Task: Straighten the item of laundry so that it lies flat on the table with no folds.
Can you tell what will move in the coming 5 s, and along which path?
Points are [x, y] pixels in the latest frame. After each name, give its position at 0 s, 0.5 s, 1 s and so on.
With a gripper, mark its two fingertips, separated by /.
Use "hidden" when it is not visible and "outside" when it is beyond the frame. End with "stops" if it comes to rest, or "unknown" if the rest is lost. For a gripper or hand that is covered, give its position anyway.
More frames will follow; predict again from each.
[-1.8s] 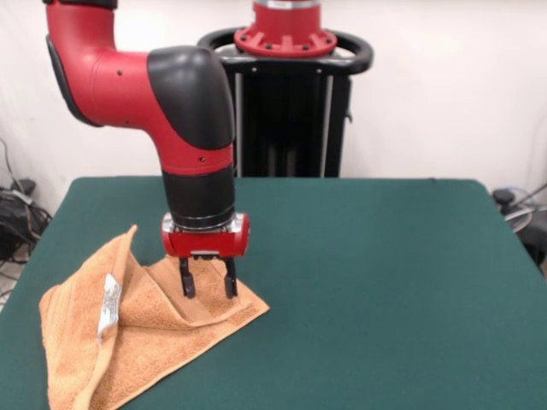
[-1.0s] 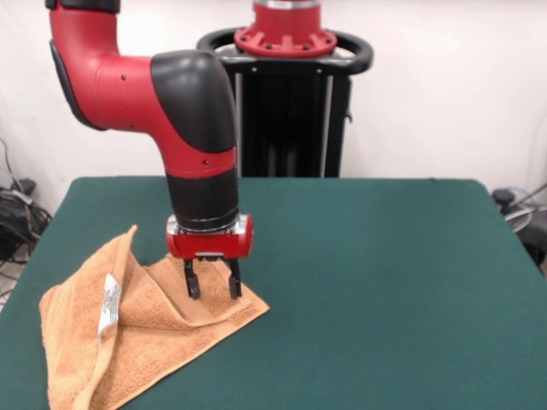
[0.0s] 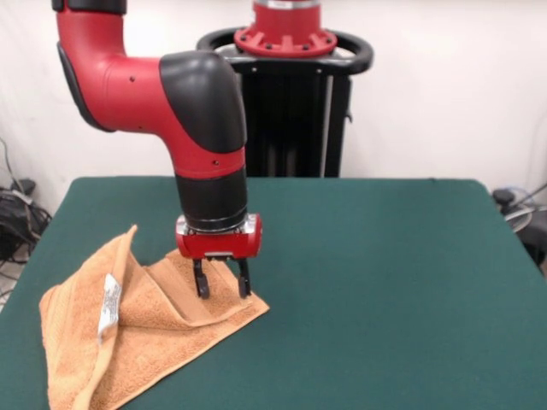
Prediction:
orange towel: [135, 315] [135, 315] [135, 315] [136, 316] [138, 317] [138, 318] [137, 316] [137, 312] [137, 308] [138, 304] [137, 301]
robot gripper: [205, 298]/[245, 297] [209, 302]/[250, 300] [212, 306]/[253, 305] [215, 308]/[244, 308] [218, 310]/[236, 310] [219, 311]/[235, 311] [210, 296]/[227, 297] [166, 262]/[184, 264] [121, 240]/[139, 243] [86, 232]/[104, 235] [86, 218]/[103, 220]

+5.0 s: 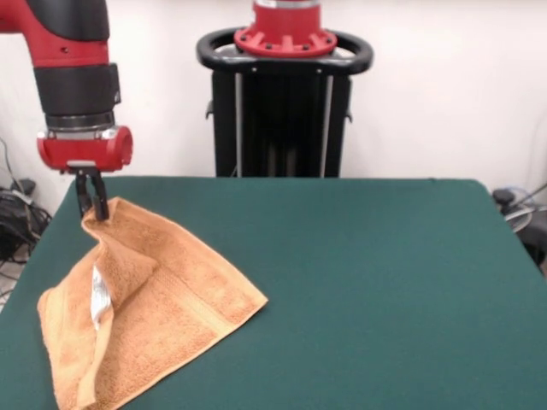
orange towel: [137, 301] [136, 297] [135, 294] [134, 293] [135, 294] [136, 296] [135, 295] [129, 290] stops
robot gripper: [86, 218]/[103, 220] [109, 197]/[125, 199] [127, 179]/[143, 181] [126, 176]/[142, 178] [132, 178]/[147, 181] [137, 184]/[153, 186] [125, 183]/[141, 185] [97, 181]/[113, 183] [89, 184]/[105, 187] [92, 194]/[121, 193] [93, 200]/[132, 196]

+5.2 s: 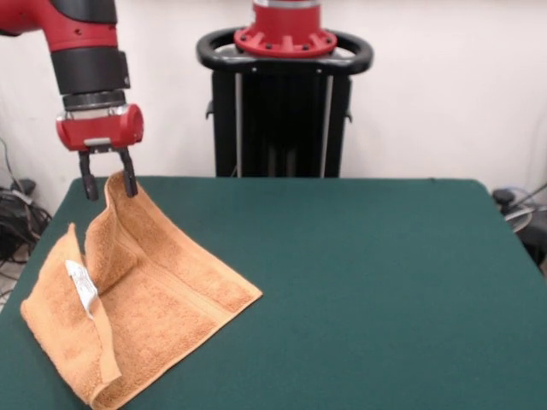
robot gripper: [93, 200]/[132, 196] [59, 174]/[101, 173] [46, 161]/[94, 160] [50, 174]/[105, 172] [54, 211]/[117, 208] [89, 262]/[147, 256] [127, 286]/[178, 278] [141, 297]/[190, 289] [142, 309]/[188, 302] [121, 322]/[166, 316] [87, 336]/[134, 332]

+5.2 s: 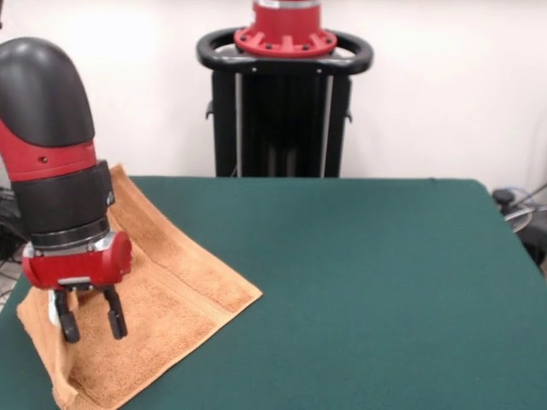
robot gripper: [74, 342]/[121, 338] [64, 349]/[111, 347] [57, 346]/[104, 344] [30, 341]/[70, 338] outside outside outside [0, 228]/[43, 225] [35, 223]/[91, 218] [69, 237]/[123, 234] [115, 241]/[166, 241]

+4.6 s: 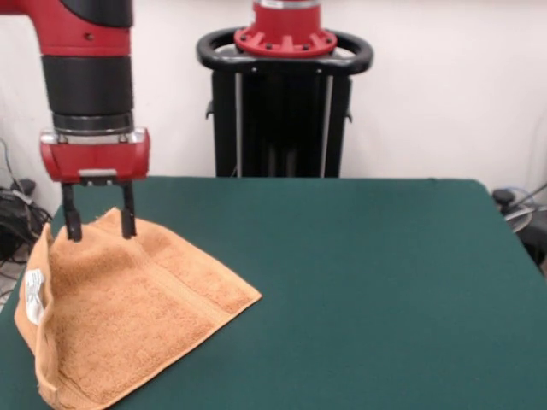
robot gripper: [75, 241]/[129, 238] [124, 242]/[175, 241] [155, 251]/[201, 252] [173, 267]/[215, 268] [202, 271]/[243, 272] [238, 285]/[279, 287] [241, 287]/[282, 289] [244, 290]/[284, 292] [244, 294]/[284, 296] [243, 296]/[282, 298] [235, 302]/[259, 305]

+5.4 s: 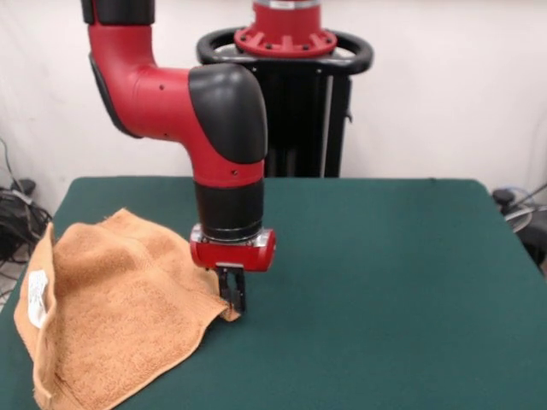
robot gripper: [227, 308]/[239, 312] [219, 284]/[233, 286] [223, 206]/[241, 208] [229, 167]/[271, 171] [204, 196]/[248, 201] [184, 247]/[228, 253] [186, 279]/[228, 284] [195, 294]/[235, 299] [203, 304]/[232, 307] [209, 305]/[226, 307] [209, 305]/[226, 307]

